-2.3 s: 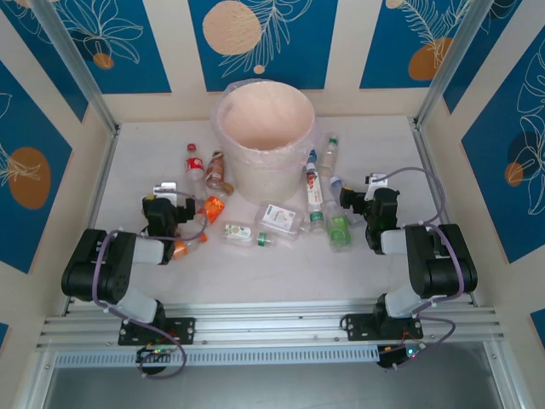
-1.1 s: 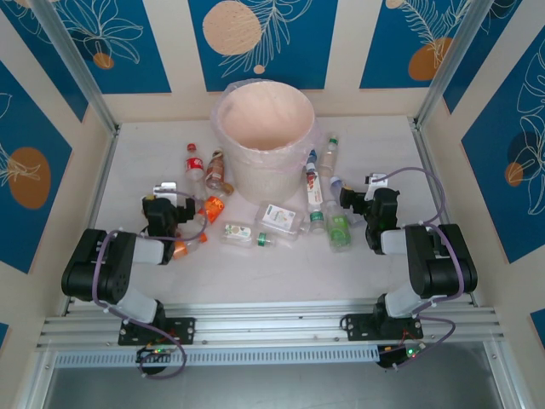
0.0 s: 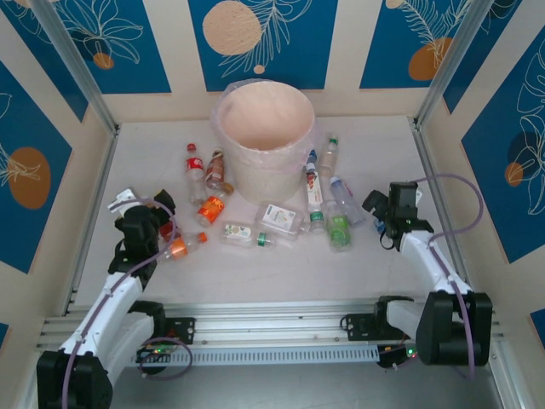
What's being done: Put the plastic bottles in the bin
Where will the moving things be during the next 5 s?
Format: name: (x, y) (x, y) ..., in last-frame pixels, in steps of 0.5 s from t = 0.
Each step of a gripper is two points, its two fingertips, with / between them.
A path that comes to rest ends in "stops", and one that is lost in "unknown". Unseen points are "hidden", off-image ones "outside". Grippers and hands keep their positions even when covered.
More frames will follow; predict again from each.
blue-label water bottle: (384, 220) (385, 221) (389, 224) (390, 225) (389, 223) (387, 218) (387, 202) (353, 179) (320, 141) (287, 102) (283, 109)
robot's left gripper: (131, 210)/(158, 193) (127, 219)/(152, 198) (130, 215)/(156, 197) (136, 214)/(163, 198) (140, 214)/(167, 199) (142, 213)/(168, 197) (147, 210)/(173, 195) (150, 210)/(175, 195) (156, 205)/(179, 189) (158, 209)/(181, 194) (152, 216)/(177, 199)
robot's right gripper: (374, 200)/(400, 217) (361, 196)/(389, 204) (367, 202)/(394, 208) (375, 194)/(405, 202) (373, 212)/(398, 217) (384, 206)/(400, 209) (384, 181)/(400, 186) (350, 160)/(362, 164) (308, 96)/(316, 98) (270, 73)/(282, 74) (267, 112)/(281, 109)

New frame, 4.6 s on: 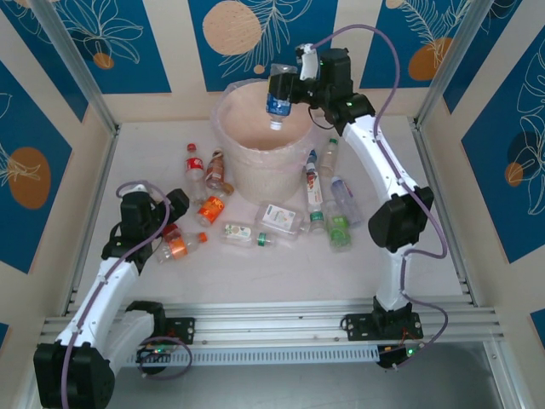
blue-label water bottle: (280, 95) (284, 113) (287, 132) (290, 147) (289, 151) stops
robot's left gripper: (156, 211)/(180, 195) (151, 216)/(176, 198) (152, 219)/(177, 202) (148, 221)/(173, 204) (148, 223)/(173, 205) (145, 226)/(170, 207) (145, 222)/(171, 204) (140, 228)/(167, 210) (144, 228)/(169, 210) (150, 223)/(171, 208) (156, 222)/(171, 212)
robot's right gripper: (269, 82)/(281, 81) (271, 116)/(285, 112) (282, 116)/(298, 113) (275, 111)/(302, 106) (285, 111)/(318, 105) (346, 139)/(377, 144) (360, 169)/(386, 181) (362, 167)/(387, 180) (365, 170)/(391, 183) (361, 173)/(387, 185) (362, 174)/(388, 185)

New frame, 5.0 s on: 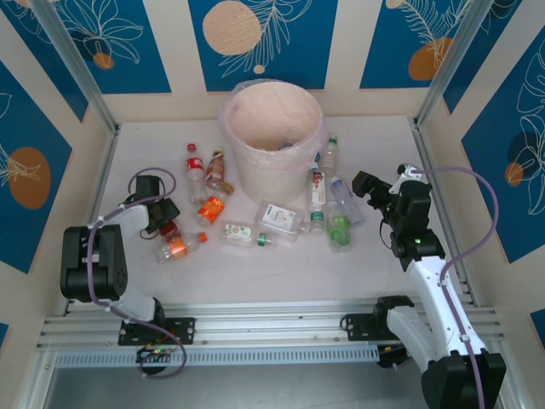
red and gold label bottle: (162, 218) (159, 200) (154, 174) (181, 147) (220, 124) (260, 103) (267, 116) (269, 135) (270, 147) hidden hidden
robot's left gripper: (156, 222)/(171, 212) (153, 206)/(168, 195) (146, 176)/(160, 166) (181, 143)/(195, 142) (229, 99)/(243, 100) (259, 99)/(276, 101) (251, 113)/(270, 116) (242, 119)/(265, 124) (240, 116)/(271, 121) (249, 121)/(281, 127) (243, 128)/(275, 135)
robot's right gripper: (362, 174)/(388, 185) (363, 174)/(389, 186) (360, 171)/(386, 182) (357, 172)/(382, 182) (358, 170)/(383, 180) (358, 169)/(384, 181) (358, 174)/(384, 187) (358, 175)/(385, 188) (359, 177)/(386, 190) (359, 177)/(387, 190) (355, 185)/(382, 198)

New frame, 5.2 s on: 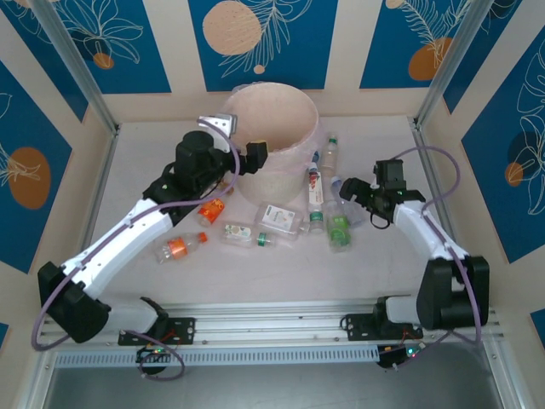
clear bottle with white cap: (347, 202) (347, 202) (348, 202) (350, 203) (356, 205) (358, 196) (359, 185) (359, 176) (329, 149) (298, 123) (285, 121)
robot's left gripper: (231, 136)/(263, 143) (188, 156)/(221, 152) (169, 165)/(199, 155) (174, 167)/(202, 156) (174, 167)/(202, 156) (175, 168)/(203, 157) (176, 175)/(202, 163) (168, 182)/(193, 167) (168, 185)/(193, 170) stops
robot's right gripper: (347, 191)/(373, 203) (330, 190)/(357, 193) (331, 190)/(356, 189) (338, 193)/(360, 193) (347, 194)/(362, 194) (356, 179)/(372, 180) (361, 163)/(377, 166) (353, 148)/(367, 150) (324, 90)/(338, 89) (276, 87)/(290, 83) (267, 99)/(283, 95)

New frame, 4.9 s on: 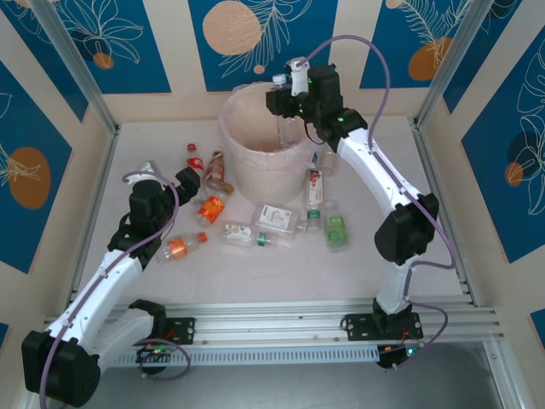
clear bottle with white cap: (286, 113) (282, 138) (282, 145) (280, 152) stops
orange-label bottle with gold cap: (214, 206) (214, 206) (214, 206) (214, 206) (214, 206) (214, 206) (214, 206) (215, 206) (215, 204) (217, 196) (221, 186)
red-label cola bottle: (196, 174) (196, 174) (196, 174) (196, 174) (196, 174) (196, 174) (196, 174) (194, 174) (188, 174) (182, 175) (176, 176)
robot's left gripper: (166, 186)/(190, 171) (166, 189)/(190, 173) (165, 189)/(189, 173) (166, 189)/(189, 174) (167, 191)/(190, 175) (169, 199)/(193, 182) (186, 206)/(213, 200) (198, 208)/(220, 209) (203, 210)/(221, 212) (208, 203)/(223, 204) (211, 193)/(223, 192)
robot's right gripper: (268, 95)/(283, 91) (274, 114)/(290, 110) (279, 112)/(297, 107) (274, 114)/(299, 107) (268, 112)/(303, 103) (299, 144)/(332, 137) (332, 158)/(362, 161) (337, 158)/(366, 164) stops

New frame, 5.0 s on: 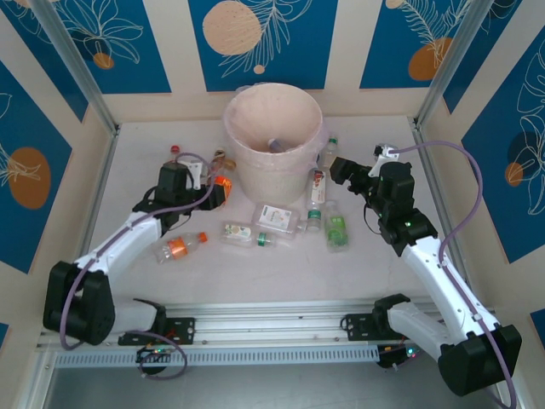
orange-label bottle with gold cap: (221, 186) (204, 167) (187, 136) (216, 126) (255, 119) (264, 127) (257, 145) (253, 152) stops
robot's left gripper: (211, 193)/(223, 192) (198, 178)/(209, 175) (178, 154)/(189, 149) (218, 114)/(229, 115) (253, 119)/(264, 123) (255, 119)/(267, 119) (253, 122)/(278, 121) (242, 114)/(271, 114) (217, 133)/(248, 132) (174, 166)/(205, 153) (145, 231)/(164, 203)
robot's right gripper: (339, 159)/(366, 167) (339, 159)/(367, 167) (341, 159)/(369, 167) (344, 160)/(371, 168) (345, 162)/(373, 171) (345, 164)/(373, 173) (347, 166)/(374, 175) (347, 166)/(375, 175) (340, 171)/(369, 176) (342, 177)/(370, 182) (333, 181)/(359, 181)

